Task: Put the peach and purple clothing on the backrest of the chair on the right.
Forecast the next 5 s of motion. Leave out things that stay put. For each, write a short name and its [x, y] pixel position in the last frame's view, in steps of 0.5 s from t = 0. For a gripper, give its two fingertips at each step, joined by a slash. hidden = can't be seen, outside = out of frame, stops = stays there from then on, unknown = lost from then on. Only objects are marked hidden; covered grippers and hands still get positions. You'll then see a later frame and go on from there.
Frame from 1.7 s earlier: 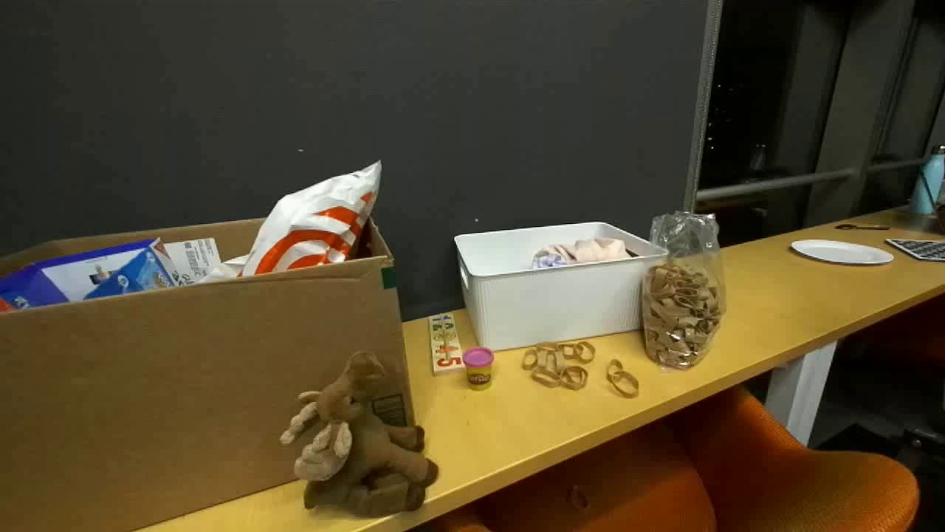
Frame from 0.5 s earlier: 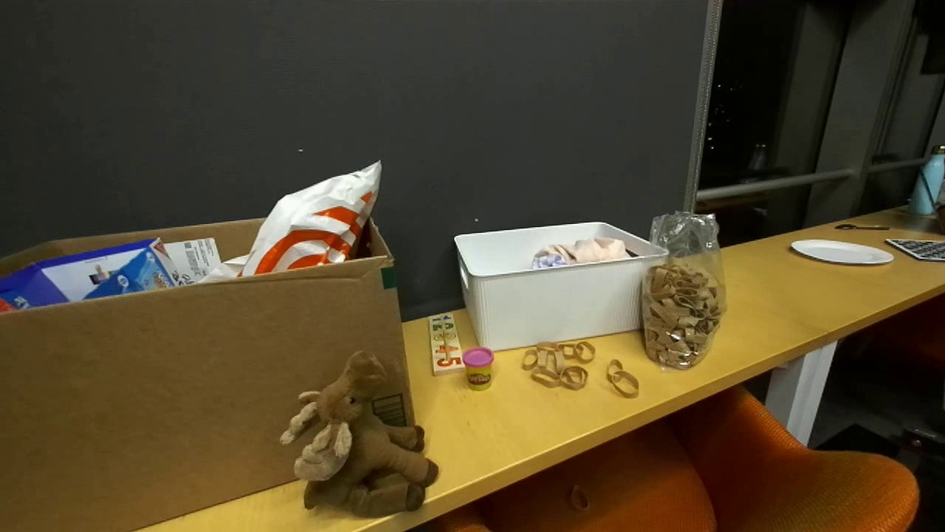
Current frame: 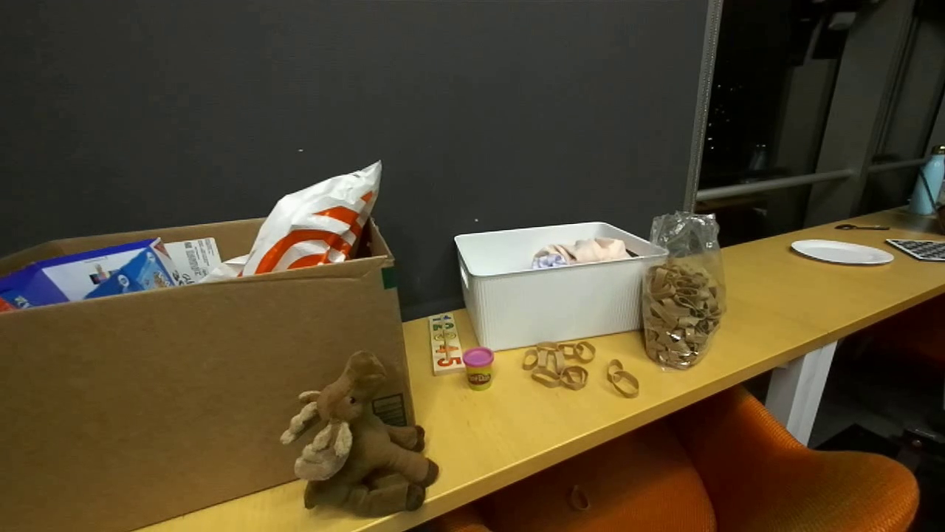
peach garment: [585, 262] [585, 262] [585, 262] [585, 262] [585, 262] [585, 261] [589, 246] [594, 225] [599, 201] [633, 271] [662, 370]
tan rubber band: [625, 383] [625, 383] [625, 383] [625, 383] [625, 383] [625, 383] [625, 383] [625, 383] [625, 383] [615, 393] [601, 407]
gripper: [792, 65]/[822, 60] [708, 107]/[730, 110] [648, 153]/[661, 164] [614, 201]/[621, 221] [596, 234]/[600, 256] [596, 241]/[596, 249] [602, 220]/[602, 220] [584, 145]/[584, 145] [606, 100]/[606, 100] [683, 191]/[683, 191] [721, 313]/[722, 314]

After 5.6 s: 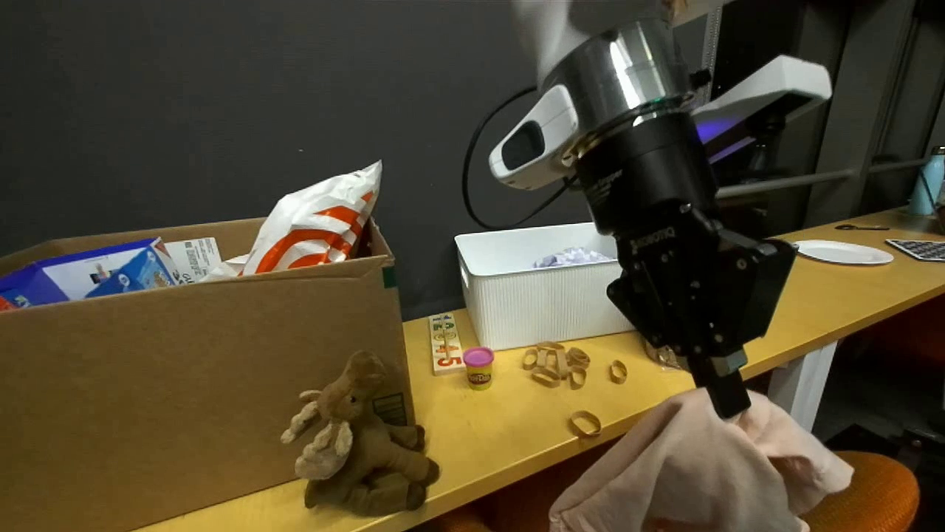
peach garment: [697, 488] [686, 512] [682, 520] stops
purple checkered garment: [567, 276] [567, 276] [567, 276] [567, 276] [567, 276] [567, 276] [567, 276] [567, 276] [568, 275] [569, 272] [563, 251]
gripper: [726, 404]/[731, 405] [676, 397]/[734, 401] [630, 217]/[678, 212] [631, 124]/[648, 132] [616, 155]/[619, 177] [596, 220]/[597, 244] [579, 240]/[581, 263] [580, 254]/[580, 263] [585, 248]/[585, 248] [579, 243]/[579, 243] [557, 183]/[557, 183]

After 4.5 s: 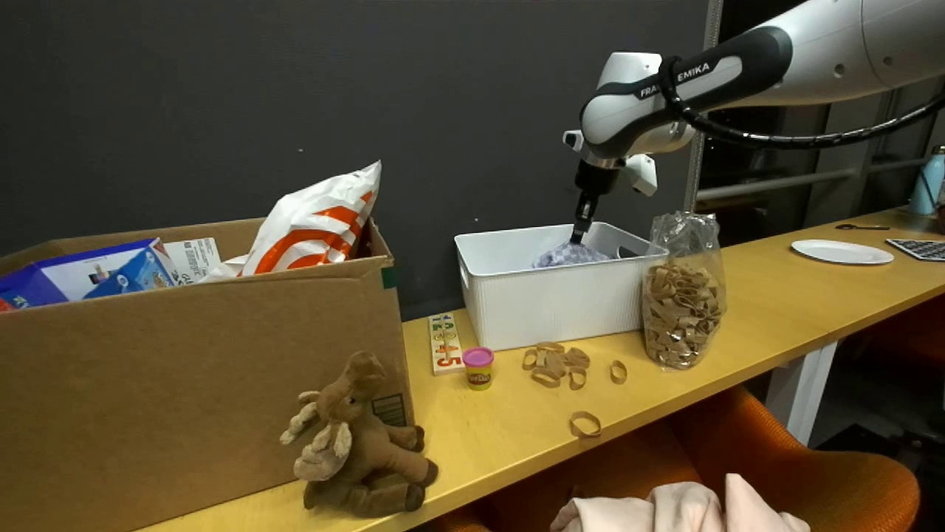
purple checkered garment: [569, 272] [563, 250] [567, 214] [576, 170] [601, 157] [663, 217] [710, 313] [692, 381] [680, 443] [668, 504] [667, 508]
gripper: [577, 241]/[577, 241] [558, 178]/[558, 179] [578, 113]/[578, 113] outside outside outside [732, 24]/[733, 24] [716, 164]/[717, 164] [742, 278]/[746, 277] [742, 353]/[886, 318] [652, 243]/[765, 189]

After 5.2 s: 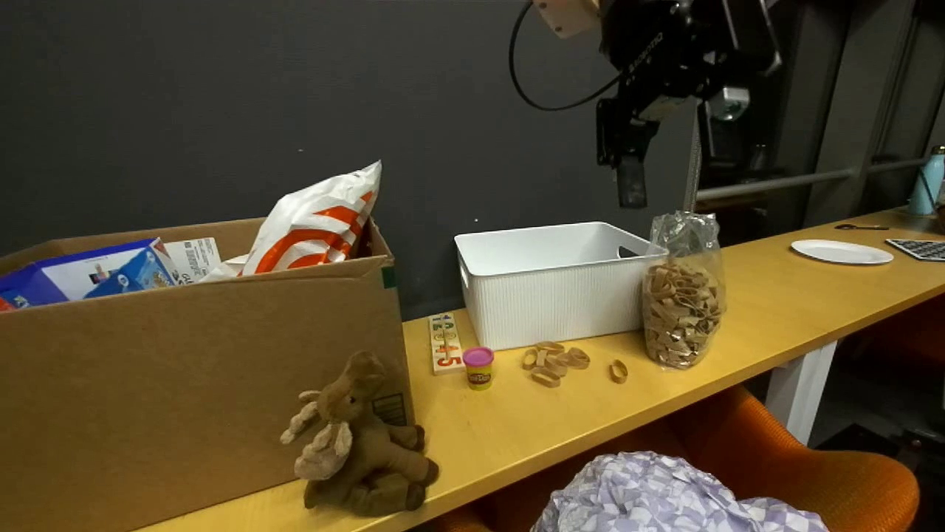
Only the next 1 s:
gripper: [638, 207]/[718, 168] [625, 125]/[659, 115] [620, 105]/[629, 115]

